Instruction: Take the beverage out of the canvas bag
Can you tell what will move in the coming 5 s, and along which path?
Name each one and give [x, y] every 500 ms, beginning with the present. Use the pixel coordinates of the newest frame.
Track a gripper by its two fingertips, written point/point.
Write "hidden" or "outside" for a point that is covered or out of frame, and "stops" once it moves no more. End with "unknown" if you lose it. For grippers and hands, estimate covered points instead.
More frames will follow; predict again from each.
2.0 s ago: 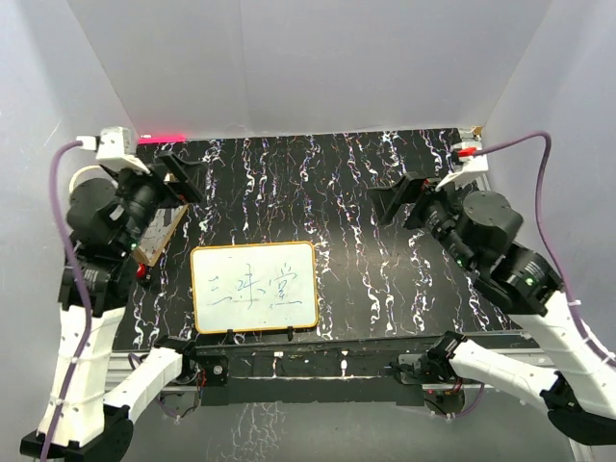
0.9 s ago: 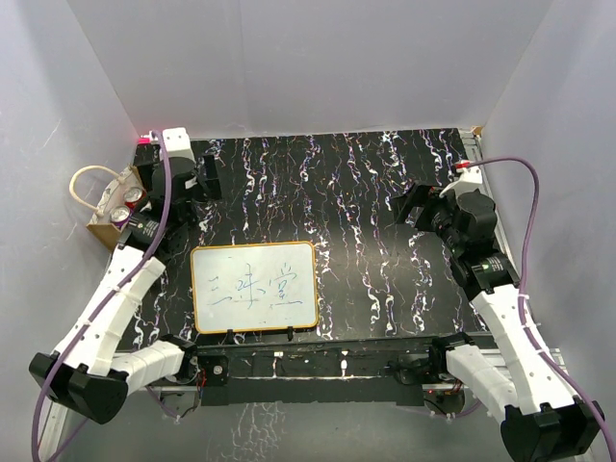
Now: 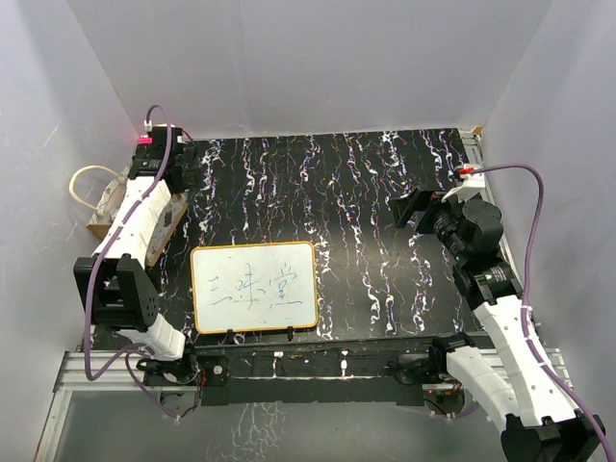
canvas bag: [140, 218] [140, 218] [149, 217] [163, 216] [212, 211] [261, 206] [279, 204] stops
purple can: hidden hidden hidden [173, 212] hidden hidden hidden hidden [289, 213] stops
purple can: hidden hidden hidden [185, 198] hidden hidden hidden hidden [308, 201] stops
left gripper: [196, 187]/[192, 156] [205, 190]/[199, 171] [208, 188]/[207, 176] [216, 185]/[220, 179] [268, 201]/[273, 196] [321, 218]/[327, 213] [327, 228]/[336, 207] [303, 221]/[312, 178] [255, 201]/[251, 163] [243, 197]/[237, 162] [240, 194]/[236, 170]
right gripper: [398, 227]/[390, 201] [398, 228]/[390, 202] [396, 229]/[388, 203] [395, 230]/[387, 204] [394, 229]/[385, 204] [393, 228]/[383, 205] [388, 226]/[376, 206] [369, 220]/[357, 205] [318, 204]/[311, 193] [281, 189]/[295, 184] [277, 189]/[296, 187]

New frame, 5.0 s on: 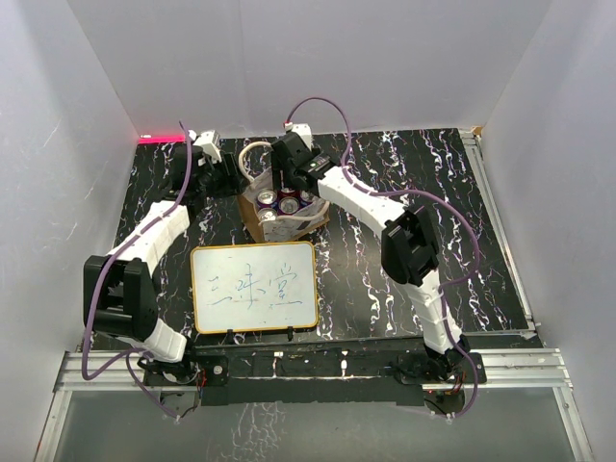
red can: [288, 194] [288, 194] [288, 194] [288, 194] [288, 194] [288, 194] [288, 194] [288, 194] [288, 194] [288, 192] [293, 157]
left gripper: [240, 193]/[236, 170] [240, 193]/[238, 179] [239, 193]/[238, 183] stops
right gripper: [277, 190]/[296, 188] [273, 189]/[297, 187] [271, 187]/[298, 185] [272, 188]/[298, 186] [273, 190]/[298, 188] [273, 191]/[298, 189] [273, 195]/[298, 191] [274, 199]/[298, 193] [275, 202]/[298, 195] [275, 199]/[298, 193] [282, 163]/[305, 161]

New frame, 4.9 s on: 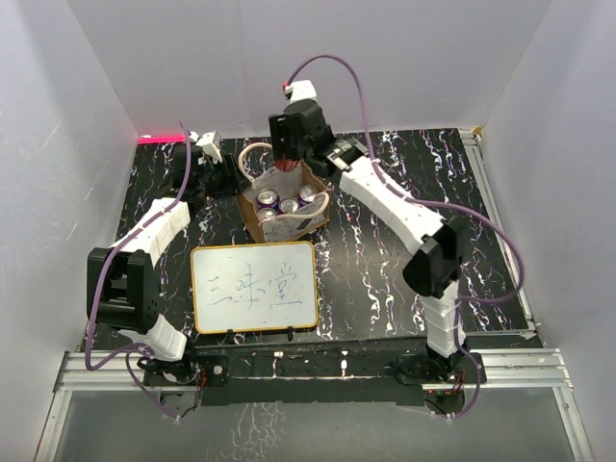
red can: [287, 154] [333, 173] hidden hidden [413, 220] stops
right gripper: [276, 161]/[298, 158] [322, 180]/[345, 178] [386, 220]/[428, 219] [396, 225]/[428, 228] [401, 217]/[425, 221] [397, 213]/[421, 217] [397, 214]/[421, 218] [397, 215]/[421, 219] [397, 217]/[426, 222] [389, 220]/[412, 227] [314, 211]/[336, 209]

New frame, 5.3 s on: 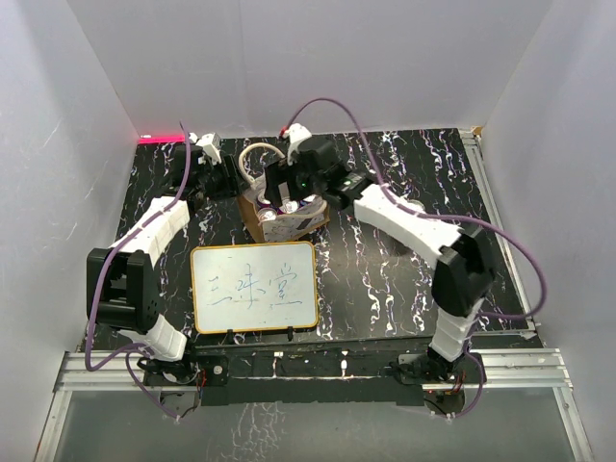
purple can: [269, 206] [269, 206] [269, 206] [269, 206] [269, 206] [269, 206] [271, 195] [298, 175] [324, 162] hidden [385, 235]
right gripper: [272, 206]/[293, 198] [255, 208]/[278, 205] [255, 210]/[278, 204] [254, 209]/[277, 203] [256, 210]/[278, 204] [257, 209]/[278, 203] [260, 197]/[281, 193] [291, 179]/[311, 179] [341, 193]/[363, 196] [377, 243]/[404, 245] [373, 237]/[398, 237]

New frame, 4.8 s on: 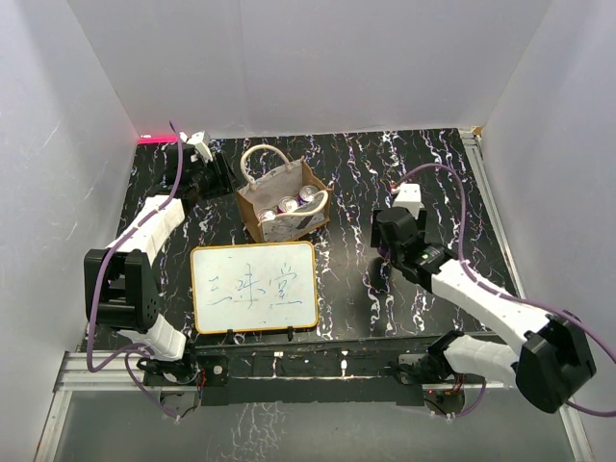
purple can: [388, 243] [381, 222] stops
left gripper: [236, 191]/[236, 183] [236, 191]/[236, 183] [236, 191]/[236, 183] [236, 191]/[239, 182] [238, 192]/[247, 181] [252, 198]/[264, 187] [250, 198]/[262, 188] [251, 199]/[262, 189] [253, 202]/[265, 192] stops
right gripper: [375, 245]/[400, 245] [369, 222]/[393, 223] [370, 220]/[394, 222] [367, 218]/[393, 220] [363, 213]/[388, 215] [345, 198]/[368, 199] [299, 204]/[319, 200] [307, 226]/[319, 223] [314, 244]/[321, 241] [317, 240]/[326, 237] [313, 224]/[330, 222]

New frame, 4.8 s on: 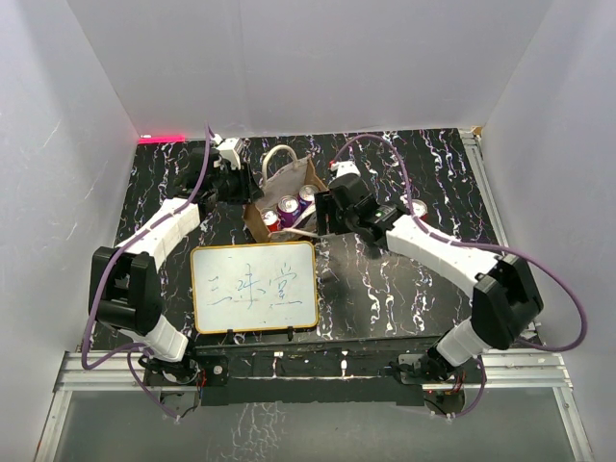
purple can: [289, 213] [289, 213] [289, 213] [289, 213] [289, 213] [289, 213] [290, 211] [297, 203] [314, 187] [345, 192] [385, 246]
right gripper: [321, 234]/[333, 232] [302, 209]/[324, 206] [279, 203]/[303, 202] [274, 201]/[300, 209] [274, 204]/[300, 213] [276, 207]/[299, 215] [278, 206]/[300, 214] [284, 195]/[307, 207] [305, 180]/[325, 196] [339, 189]/[357, 204] [370, 246]/[395, 254]

